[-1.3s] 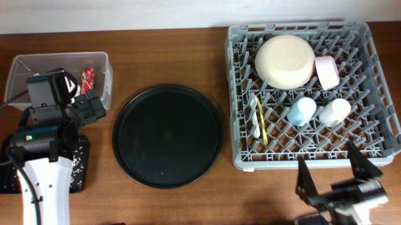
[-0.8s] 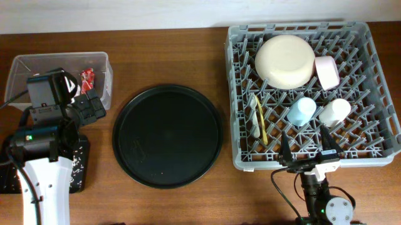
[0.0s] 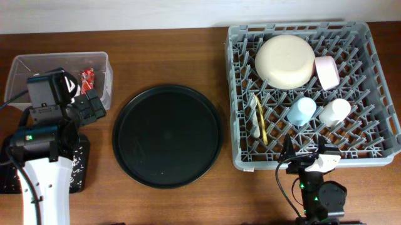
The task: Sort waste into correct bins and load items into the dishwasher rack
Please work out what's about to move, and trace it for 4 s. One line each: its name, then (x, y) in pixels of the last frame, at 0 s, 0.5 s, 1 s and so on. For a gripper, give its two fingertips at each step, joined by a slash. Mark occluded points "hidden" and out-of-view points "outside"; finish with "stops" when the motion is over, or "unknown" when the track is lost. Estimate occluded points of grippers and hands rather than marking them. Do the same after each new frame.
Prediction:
robot's left gripper: (57, 114)/(94, 100) (57, 114)/(94, 100) (48, 151)/(88, 133) (78, 140)/(115, 132) (107, 141)/(140, 141) stops

